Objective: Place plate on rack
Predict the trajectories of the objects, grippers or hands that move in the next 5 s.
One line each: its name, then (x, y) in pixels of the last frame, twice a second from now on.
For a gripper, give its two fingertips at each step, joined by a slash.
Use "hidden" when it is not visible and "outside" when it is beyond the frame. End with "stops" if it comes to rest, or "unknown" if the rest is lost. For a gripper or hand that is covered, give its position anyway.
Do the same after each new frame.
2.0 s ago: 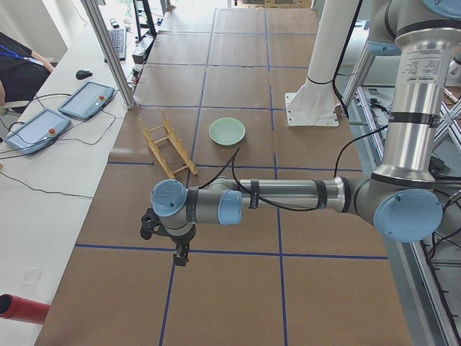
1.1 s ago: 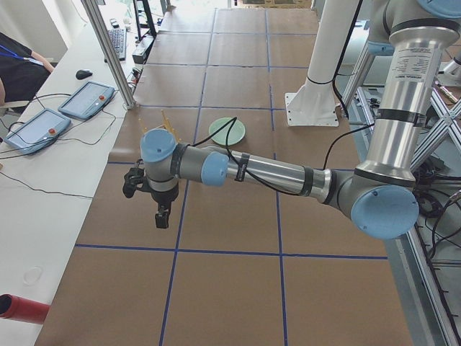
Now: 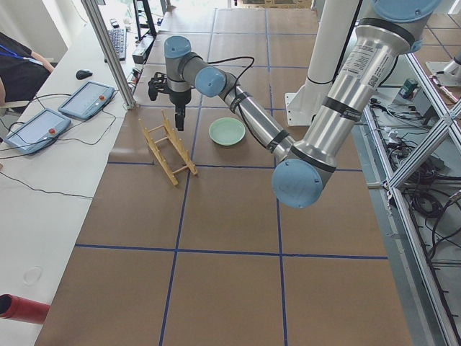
light green plate: (227, 131) (227, 131) (227, 131) (227, 131) (227, 131) (227, 131) (227, 131) (227, 131) (228, 131) (219, 113) (207, 90)
robot's left gripper: (181, 130)/(183, 114) (197, 116)/(198, 101) (212, 108)/(213, 95) (218, 114)/(219, 102) (225, 117)/(226, 106) (229, 123)/(230, 112) (229, 126)/(230, 115) (229, 124)/(230, 119) (229, 121)/(229, 120) (223, 104)/(223, 104) (209, 74)/(209, 73)

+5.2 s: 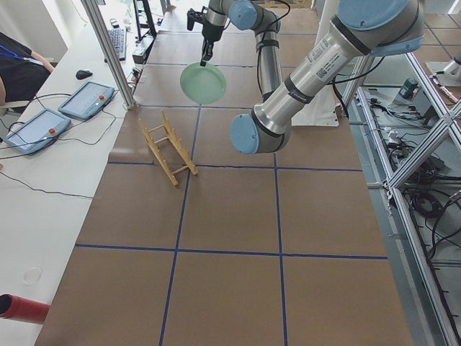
light green plate: (203, 83) (191, 87) (179, 92) (173, 93) (167, 94) (161, 95) (151, 100) (149, 103) (147, 107) (148, 110) (150, 114)
robot's left gripper: (201, 66)/(201, 65) (182, 55)/(182, 55) (179, 67)/(179, 67) (168, 75)/(168, 74) (165, 73)/(165, 73) (159, 77)/(159, 76) (148, 81)/(148, 81) (144, 85)/(144, 85) (144, 89)/(144, 89) (144, 95)/(144, 94) (148, 97)/(148, 96)

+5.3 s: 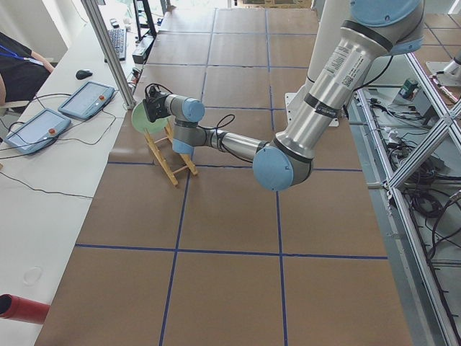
robot's left gripper: (148, 99)/(148, 98) (150, 102)/(150, 101) (152, 109)/(149, 98) (154, 114)/(149, 94) (155, 112)/(154, 91) (158, 119)/(161, 98) (158, 134)/(165, 116) (166, 151)/(175, 135) (183, 174)/(190, 157) (185, 206)/(193, 186) (187, 247)/(193, 223)

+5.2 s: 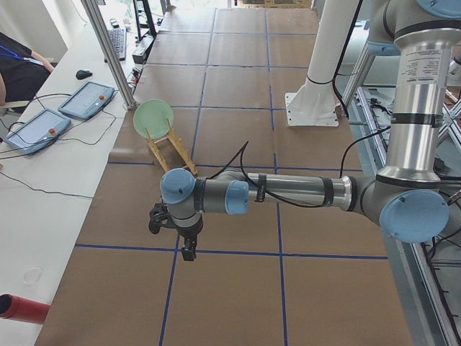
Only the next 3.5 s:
robot's left gripper: (193, 256)/(198, 230) (203, 264)/(206, 237) (200, 264)/(205, 238) stops

